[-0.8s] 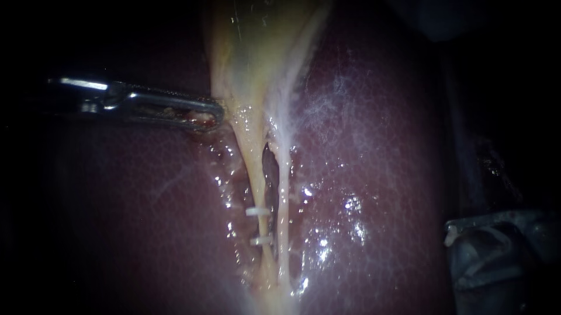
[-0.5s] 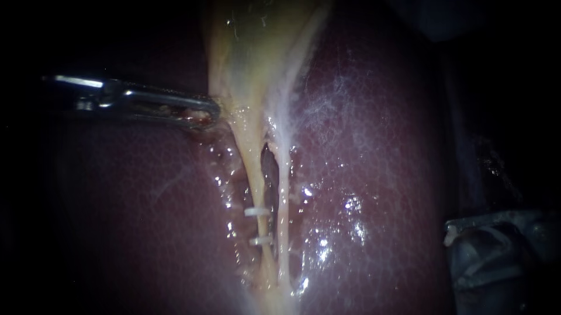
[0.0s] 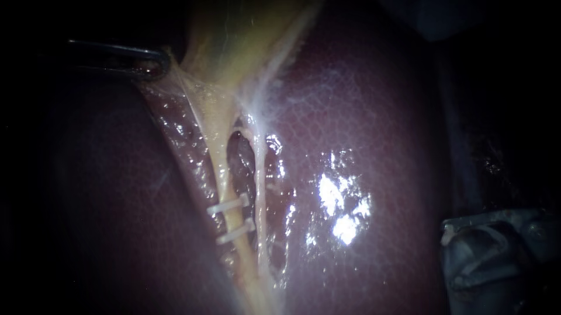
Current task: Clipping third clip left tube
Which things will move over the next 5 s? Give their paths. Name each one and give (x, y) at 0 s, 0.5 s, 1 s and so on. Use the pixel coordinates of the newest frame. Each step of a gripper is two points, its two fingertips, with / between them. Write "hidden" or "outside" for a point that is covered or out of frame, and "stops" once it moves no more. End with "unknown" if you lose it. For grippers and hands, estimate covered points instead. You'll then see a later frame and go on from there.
white surgical clip: (471, 251) (454, 246) (384, 219) (323, 197) (289, 182) (273, 185) (259, 185) (233, 170) (225, 160) (224, 160) (221, 157)
left gripper: (169, 58)/(166, 72) (170, 59)/(167, 73) (174, 62)/(170, 75) (174, 64)/(170, 77) (174, 65)/(171, 78) stops
right gripper: (443, 224)/(451, 288) (422, 219)/(430, 281) (351, 197)/(353, 255) (295, 177)/(290, 230) (262, 164)/(250, 214) (249, 171)/(243, 211) (236, 170)/(224, 210) (209, 159)/(201, 190) (196, 151)/(190, 182) (193, 156)/(188, 177) (187, 155)/(181, 164)

